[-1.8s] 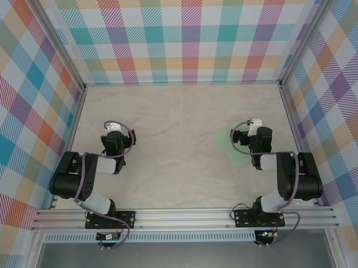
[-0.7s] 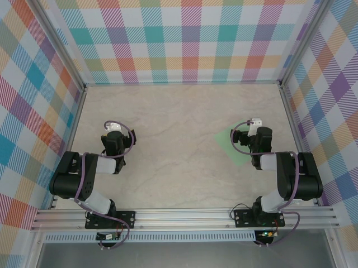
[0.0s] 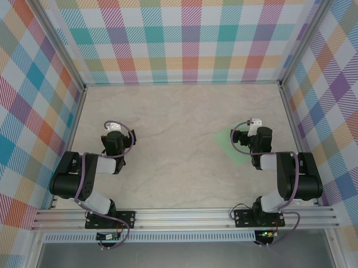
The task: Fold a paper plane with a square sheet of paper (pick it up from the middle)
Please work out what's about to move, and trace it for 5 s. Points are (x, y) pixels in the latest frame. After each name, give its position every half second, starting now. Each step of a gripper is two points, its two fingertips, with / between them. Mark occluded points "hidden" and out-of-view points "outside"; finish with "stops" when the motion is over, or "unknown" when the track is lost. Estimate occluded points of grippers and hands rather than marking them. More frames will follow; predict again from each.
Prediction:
green square paper sheet: (242, 141) (242, 141) (242, 141) (242, 141) (238, 143) (226, 147) (214, 152) (208, 155) (207, 154) (202, 153) (201, 152)
robot's left gripper: (110, 134)/(129, 131) (111, 134)/(130, 131) (104, 122)/(124, 118) (100, 140)/(119, 130) (115, 152)/(131, 142) (123, 155)/(137, 144) (131, 166)/(143, 154) (146, 166)/(160, 157) (158, 159)/(173, 153) (153, 154)/(169, 148) (152, 150)/(168, 144)
robot's right gripper: (234, 129)/(252, 129) (235, 129)/(252, 129) (241, 116)/(258, 123) (227, 131)/(239, 140) (217, 133)/(230, 142) (222, 137)/(235, 146) (194, 142)/(206, 155) (200, 129)/(214, 136) (200, 145)/(214, 151) (197, 141)/(210, 151) (199, 138)/(218, 143)

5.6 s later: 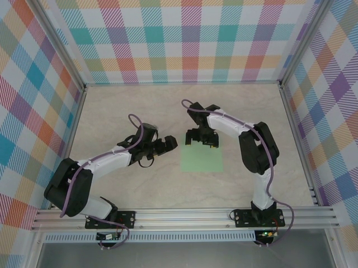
robot's right gripper: (191, 145)/(210, 146) (192, 150)/(211, 151) (191, 146)/(209, 148) (190, 149)/(209, 150) (190, 149)/(209, 150) (191, 150)/(209, 150) (190, 150)/(209, 150) (190, 149)/(209, 148) (192, 150)/(209, 150) (196, 150)/(207, 150) (197, 146)/(202, 146)

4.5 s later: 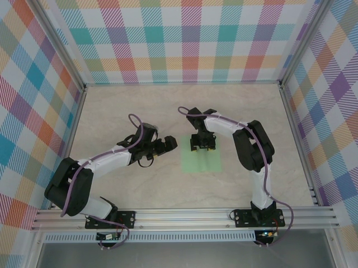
green square paper sheet: (201, 153) (200, 151) (180, 137) (185, 147) (187, 146) (188, 146) (191, 147) (194, 148) stops
robot's left gripper: (159, 151)/(174, 144) (159, 151)/(174, 144) (157, 149)/(170, 140) (159, 151)/(172, 141) (167, 149)/(180, 140) (180, 146)/(185, 143) (186, 146)/(186, 146) (188, 150)/(188, 150) (189, 148)/(189, 148) (196, 145)/(196, 145) (194, 147)/(194, 147)
robot's right gripper: (196, 150)/(207, 150) (197, 146)/(202, 146) (186, 133)/(191, 136) (192, 144)/(196, 147) (194, 141)/(201, 146) (196, 143)/(203, 148) (198, 141)/(206, 147) (205, 135)/(218, 141) (203, 142)/(212, 150) (201, 137)/(210, 146) (196, 134)/(203, 143)

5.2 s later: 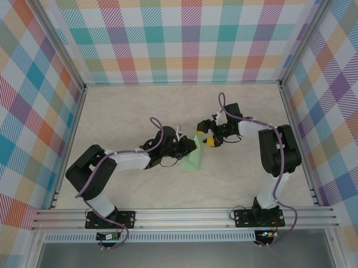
robot's left gripper: (197, 147)/(198, 147) (196, 149)/(196, 149) (196, 151)/(196, 151) (191, 155)/(196, 151) (179, 154)/(188, 148) (168, 150)/(178, 144) (163, 151)/(173, 144) (163, 152)/(173, 145) (165, 153)/(175, 147) (175, 150)/(178, 148) (187, 146)/(187, 146)
robot's right gripper: (196, 132)/(204, 141) (207, 135)/(218, 145) (203, 146)/(212, 154) (203, 148)/(210, 154) (200, 148)/(210, 154) (199, 149)/(211, 154) stops

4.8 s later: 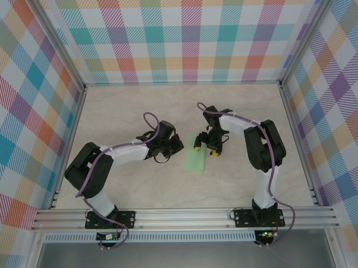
robot's left gripper: (182, 147)/(182, 147) (191, 146)/(191, 146) (190, 149)/(190, 149) stops
robot's right gripper: (198, 151)/(212, 155) (198, 151)/(212, 156) (198, 151)/(212, 156) (201, 145)/(213, 150) (200, 145)/(200, 145) (202, 150)/(202, 150) (203, 153)/(203, 153) (201, 153)/(201, 153) (202, 156)/(202, 156) (201, 161)/(201, 161) (200, 159)/(200, 160)

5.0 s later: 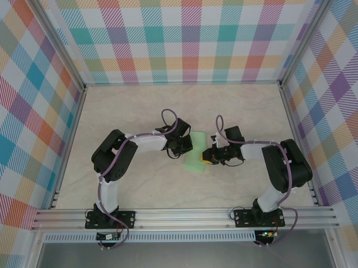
robot's right gripper: (200, 159)/(200, 160) (200, 166)/(200, 166) (198, 165)/(199, 165) (200, 169)/(200, 169) (200, 171)/(200, 171) (200, 150)/(200, 150) (203, 151)/(203, 151) (202, 145)/(202, 145) (203, 146)/(203, 146) (204, 138)/(204, 138) (205, 139)/(205, 139)

